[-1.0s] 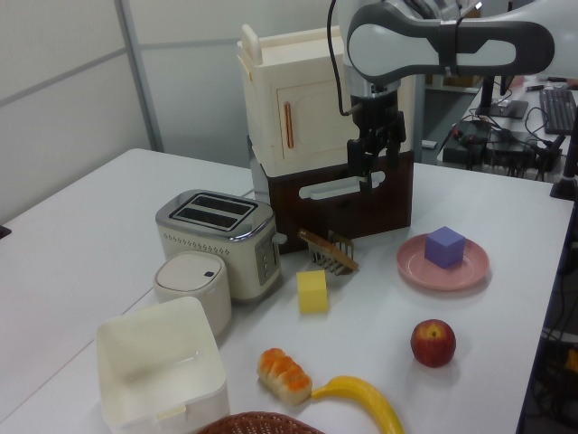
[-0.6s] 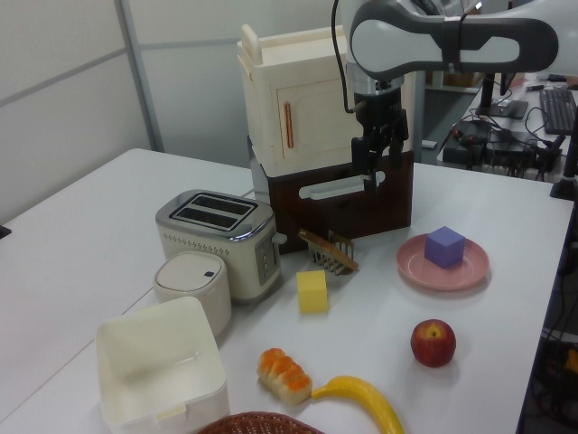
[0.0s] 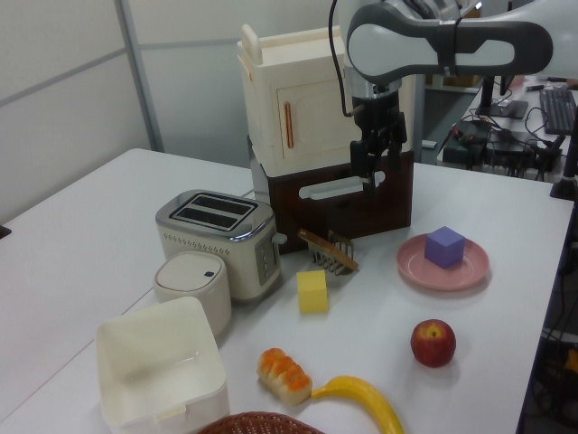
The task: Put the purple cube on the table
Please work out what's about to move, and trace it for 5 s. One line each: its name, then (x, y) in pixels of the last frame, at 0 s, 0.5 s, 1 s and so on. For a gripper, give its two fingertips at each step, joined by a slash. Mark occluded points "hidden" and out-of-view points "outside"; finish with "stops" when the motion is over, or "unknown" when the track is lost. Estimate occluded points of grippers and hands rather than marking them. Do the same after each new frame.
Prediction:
gripper: (394, 171)/(371, 192) (394, 167)/(370, 188) (394, 167)/(370, 188) (396, 170)/(372, 191) (410, 171)/(384, 190) (434, 201)/(402, 216) (469, 193)/(436, 209) (468, 204)/(437, 222) (466, 218)/(438, 238) (465, 219)/(437, 239) (459, 221)/(431, 241)

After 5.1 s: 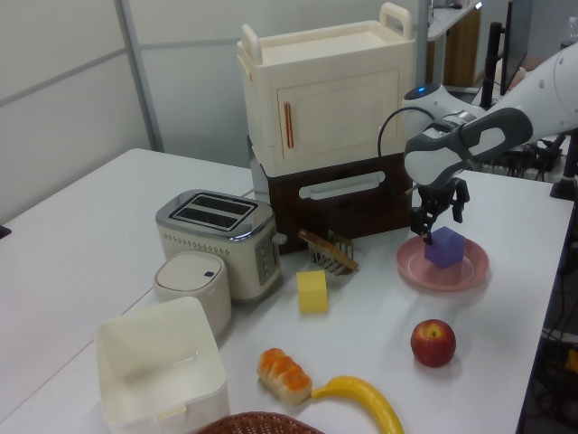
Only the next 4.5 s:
purple cube: (444, 247) (445, 248) (442, 244) (423, 235) (391, 248) (366, 287) (362, 295) stops
gripper: (458, 222)/(430, 242) (455, 233)/(428, 253) (451, 240)/(433, 253) (436, 221)/(417, 234) (393, 240)/(373, 256) (374, 277)/(354, 296) (377, 266)/(349, 295) (374, 232)/(345, 260) (391, 183)/(361, 205) (398, 173)/(371, 191)

